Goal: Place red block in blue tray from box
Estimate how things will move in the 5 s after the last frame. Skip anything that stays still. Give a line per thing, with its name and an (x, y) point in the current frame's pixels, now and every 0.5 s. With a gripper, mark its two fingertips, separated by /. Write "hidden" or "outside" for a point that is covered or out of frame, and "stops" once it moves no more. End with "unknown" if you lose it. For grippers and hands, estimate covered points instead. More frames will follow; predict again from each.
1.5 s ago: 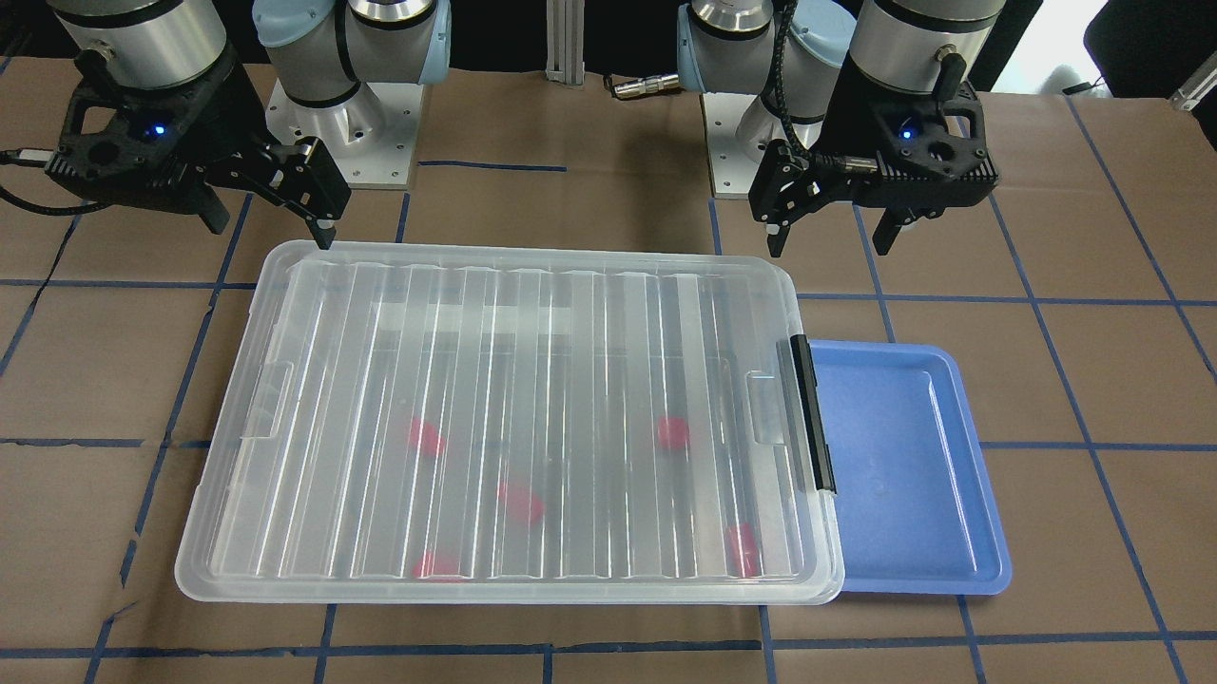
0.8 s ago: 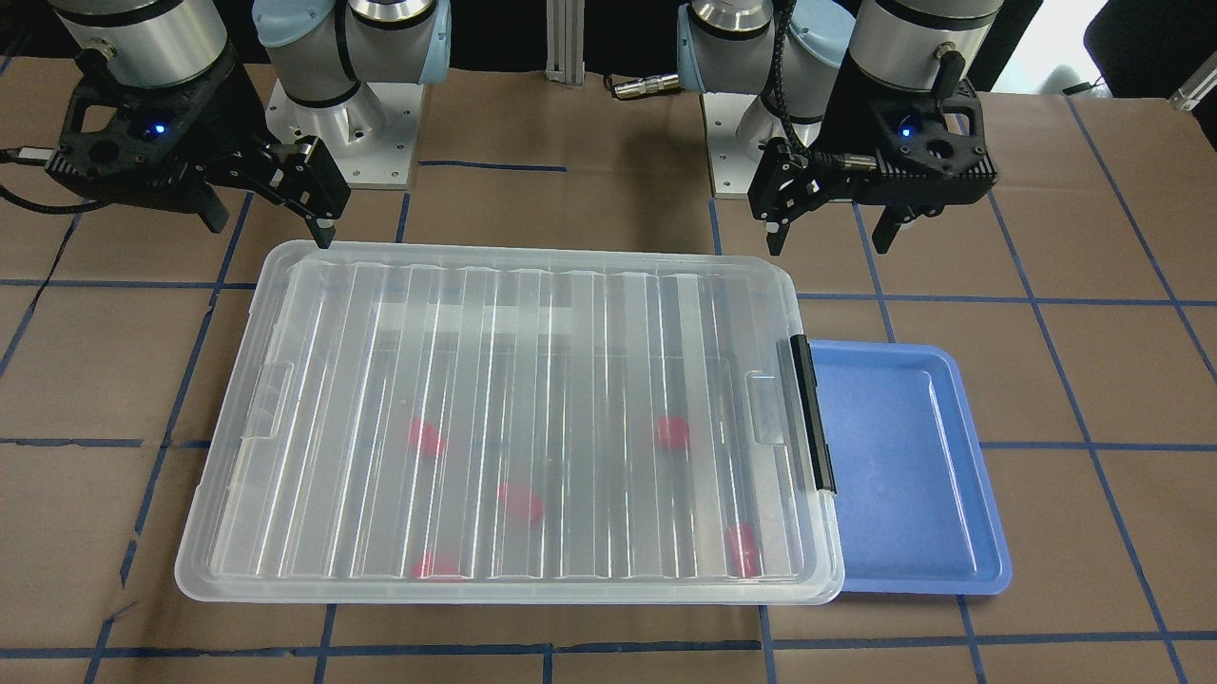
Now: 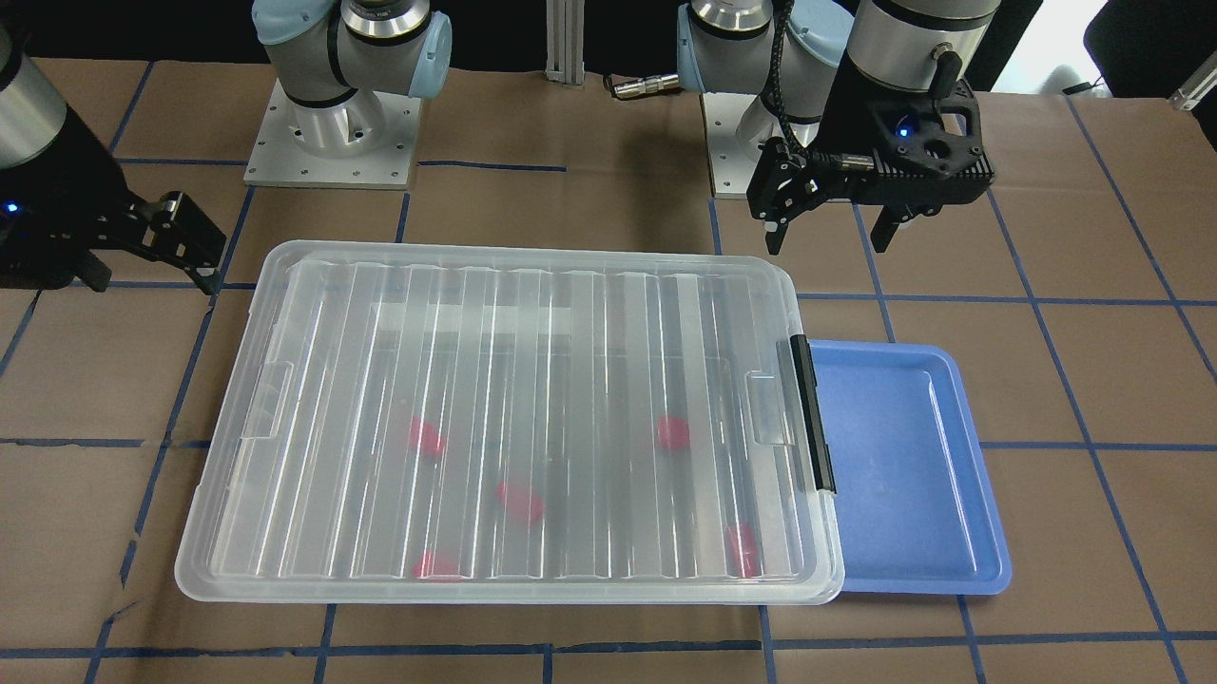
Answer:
clear plastic box lid: (513, 424) (513, 424) (513, 424) (495, 424) (459, 423) (404, 419) (350, 416) (313, 411) (291, 410) stops
robot's left gripper: (871, 248)/(775, 249) (870, 247)/(775, 249) (870, 247)/(774, 249) (870, 248)/(774, 249) (869, 249)/(773, 249) (861, 262)/(765, 238) (840, 273)/(768, 216) (813, 294)/(783, 221) (775, 352)/(763, 277) (717, 422)/(712, 352) (683, 462)/(682, 395)
robot's right gripper: (217, 287)/(115, 283) (226, 350)/(135, 347) (254, 369)/(171, 365) (251, 374)/(166, 374) (208, 380)/(119, 378) (157, 375)/(66, 373) (100, 366)/(10, 361) (61, 355)/outside (33, 345)/outside (20, 334)/outside (106, 305)/(7, 289)

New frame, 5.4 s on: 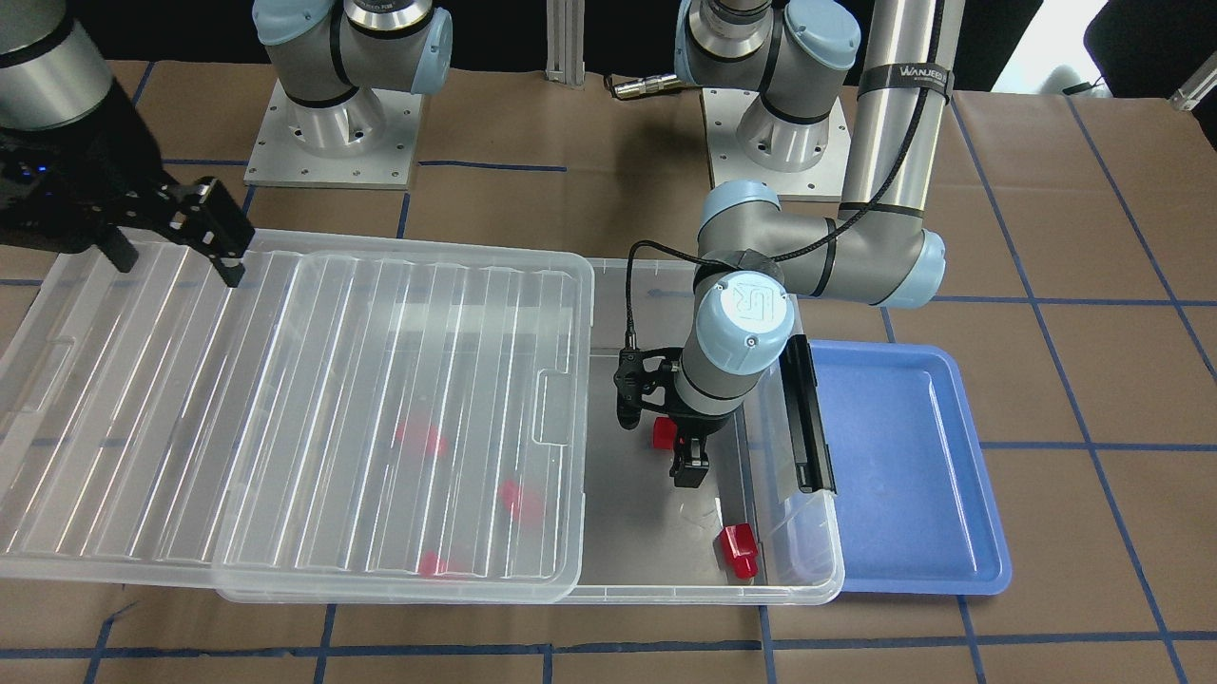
clear plastic box lid: (291, 410) (291, 410) (291, 410) (291, 410) (291, 410) (291, 410) (291, 410) (291, 410) (313, 413) (336, 416) (363, 419)
red block: (673, 433) (707, 404) (741, 374) (775, 345) (815, 376) (855, 409) (882, 435) (873, 444) stops
robot's left gripper: (676, 470)/(676, 407) (675, 460)/(675, 423) (686, 426)/(686, 400) (776, 361)/(772, 331) (911, 390)/(905, 361) (911, 436)/(905, 410) (886, 447)/(882, 423) (879, 456)/(874, 428) (898, 454)/(880, 388) (887, 387)/(861, 308) (826, 316)/(780, 240)
robot's right gripper: (232, 280)/(134, 266) (318, 255)/(219, 245) (330, 255)/(232, 246) (332, 255)/(234, 247) (214, 275)/(116, 262) outside outside outside (24, 330)/outside (52, 339)/outside (89, 345)/(12, 331)

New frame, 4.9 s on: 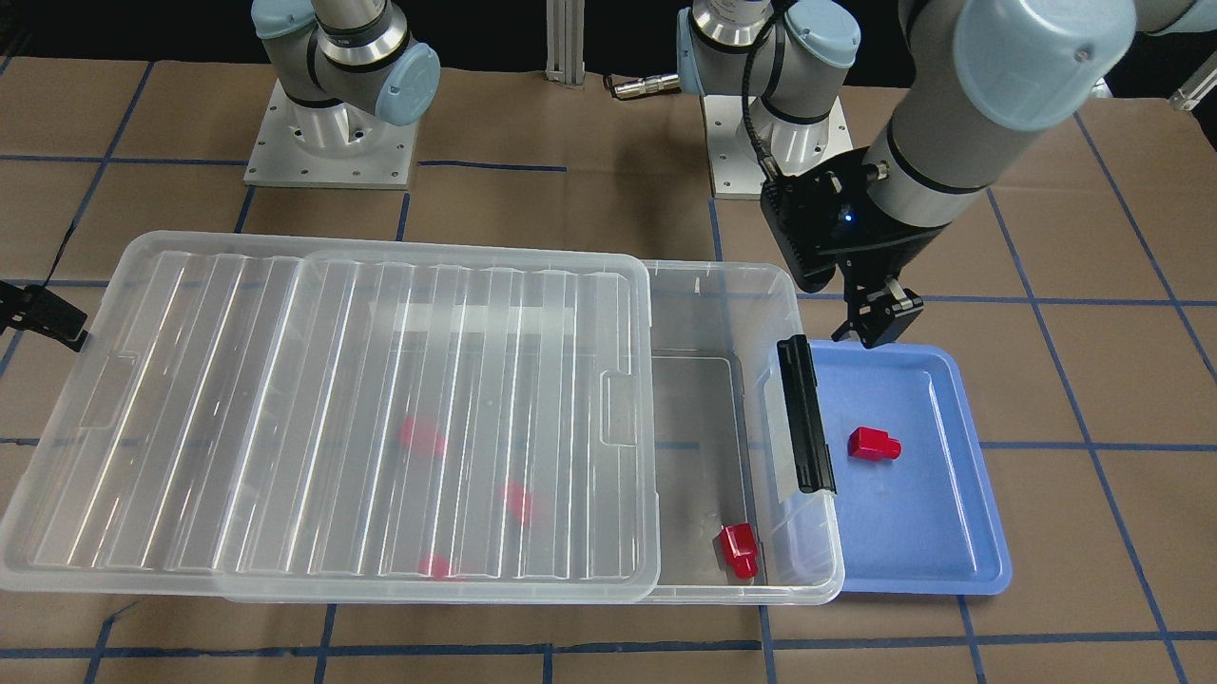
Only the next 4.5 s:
clear plastic box lid: (354, 418) (393, 421) (428, 421) (459, 420) (469, 418) (483, 420) (497, 421) stops
robot's left gripper: (840, 333)/(800, 254) (825, 261)/(754, 200) (880, 219)/(783, 187) (885, 205)/(788, 202) stops
robot's right gripper: (82, 344)/(5, 330) (119, 352)/(43, 337) (158, 357)/(82, 339) (186, 352)/(111, 333) (203, 335)/(130, 315) (225, 339)/(151, 320) (223, 344)/(148, 324) (210, 329)/(122, 308) (309, 256)/(212, 238) (337, 231)/(241, 215)

